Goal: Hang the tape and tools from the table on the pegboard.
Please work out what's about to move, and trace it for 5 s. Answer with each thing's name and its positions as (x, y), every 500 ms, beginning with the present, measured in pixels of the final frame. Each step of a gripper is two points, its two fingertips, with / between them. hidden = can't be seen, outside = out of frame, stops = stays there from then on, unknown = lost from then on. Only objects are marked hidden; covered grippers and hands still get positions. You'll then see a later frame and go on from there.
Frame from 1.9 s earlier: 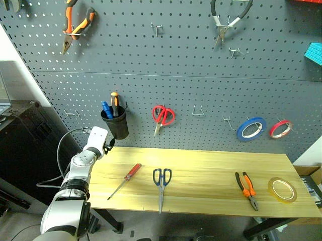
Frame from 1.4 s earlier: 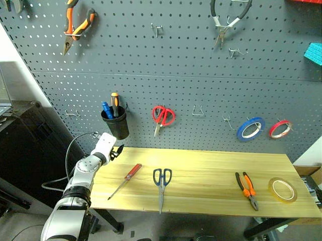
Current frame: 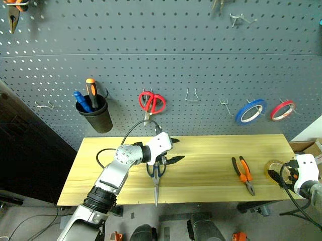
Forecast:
yellow tape roll: (278, 172) (284, 171) (286, 171) (293, 174) (270, 153) (259, 110) (247, 112) (240, 108) (238, 107) (237, 108) (235, 110)
orange and black pliers: (244, 175) (249, 174) (252, 174) (257, 177) (256, 177) (257, 178) (256, 177) (253, 176) (253, 176) (252, 176) (249, 177)
blue-handled scissors: (156, 180) (159, 176) (160, 174) (164, 173) (163, 172) (163, 171) (163, 172) (161, 172) stops
left gripper: (180, 141)/(185, 156) (194, 149)/(197, 168) (199, 153)/(200, 173) (196, 153)/(198, 173) (193, 130)/(199, 150) (189, 127)/(197, 146) (191, 123)/(199, 142) (195, 133)/(199, 154) (196, 139)/(199, 160) (195, 140)/(199, 161) (190, 138)/(195, 157)
right gripper: (268, 170)/(288, 165) (263, 168)/(282, 165) (267, 167)/(282, 166) (282, 178)/(288, 176) (251, 160)/(257, 158) (237, 119)/(246, 115) (234, 127)/(247, 122) (246, 164)/(262, 160) (245, 174)/(263, 172) (241, 170)/(257, 168) (241, 171)/(253, 168)

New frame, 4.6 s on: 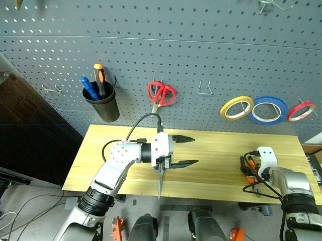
yellow tape roll: (236, 108) (234, 110) (237, 110) hidden (241, 112) (241, 112) (235, 114) stops
orange and black pliers: (251, 176) (249, 177) (217, 140) (204, 78) (203, 71) (206, 84) (205, 88) stops
left gripper: (195, 140)/(199, 161) (189, 137)/(194, 156) (156, 131)/(168, 144) (154, 115)/(168, 126) (156, 107)/(172, 119) (157, 106)/(173, 116) (156, 131)/(168, 140) (151, 156)/(163, 165) (154, 167)/(168, 174) (155, 170)/(167, 175) (151, 162)/(160, 165)
right gripper: (242, 169)/(257, 167) (241, 171)/(253, 168) (206, 140)/(222, 135) (191, 77)/(214, 66) (190, 69)/(213, 58) (196, 83)/(217, 74) (199, 122)/(217, 115) (189, 153)/(205, 141) (184, 167)/(196, 150) (184, 172)/(194, 153) (188, 168)/(199, 149)

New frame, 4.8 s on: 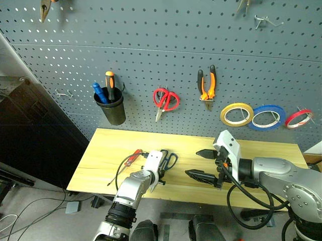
blue-handled scissors: (162, 168) (160, 164) (160, 162) (160, 162) (159, 162) (158, 162) (157, 162) (154, 161) (149, 142) (150, 115) (156, 112)
left gripper: (155, 168)/(164, 172) (145, 152)/(155, 155) (140, 156)/(153, 162) (145, 164)/(157, 171) (150, 165)/(160, 170) (151, 163)/(160, 167) (152, 163)/(158, 166) (150, 163)/(154, 166) (144, 143)/(149, 148) (143, 117)/(151, 123) (149, 113)/(157, 119)
right gripper: (185, 172)/(196, 153) (192, 162)/(204, 143) (194, 161)/(206, 141) (193, 164)/(204, 143) (191, 166)/(202, 144) (190, 166)/(201, 145) (190, 165)/(201, 144) (192, 158)/(205, 138) (194, 151)/(207, 130) (197, 140)/(212, 119) (195, 135)/(211, 112)

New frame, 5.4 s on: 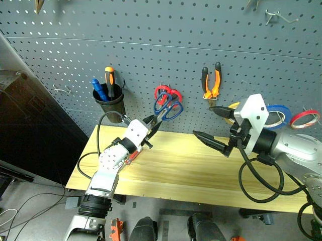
yellow tape roll: (240, 113) (240, 113) (240, 113) (238, 113) (239, 114) (240, 114) (237, 126) hidden hidden (235, 127) (232, 127)
orange and black pliers: (211, 87) (211, 87) (210, 87) (209, 86) (209, 87) (212, 92) (213, 99) (212, 100) (211, 101) (208, 102) (204, 105)
blue-handled scissors: (162, 113) (165, 108) (167, 106) (165, 106) (166, 107) (169, 110) (173, 114) (173, 116) (172, 117) (172, 119) (169, 121)
red-handled screwdriver: (126, 164) (126, 164) (126, 164) (125, 164) (118, 162) (117, 140) (120, 81) (121, 73) (121, 79) hidden (119, 112)
left gripper: (156, 115)/(162, 120) (139, 134)/(151, 140) (121, 157)/(138, 163) (124, 157)/(135, 162) (119, 154)/(127, 156) (117, 132)/(124, 133) (116, 71)/(127, 73) (115, 63)/(125, 64) (115, 71)/(126, 71) (114, 86)/(136, 87) (137, 124)/(158, 129)
right gripper: (193, 132)/(208, 108) (184, 146)/(199, 126) (176, 165)/(189, 146) (176, 168)/(188, 147) (179, 158)/(190, 134) (183, 145)/(193, 119) (189, 135)/(198, 109) (188, 132)/(198, 107) (187, 130)/(198, 106) (196, 127)/(209, 106) (228, 124)/(250, 118)

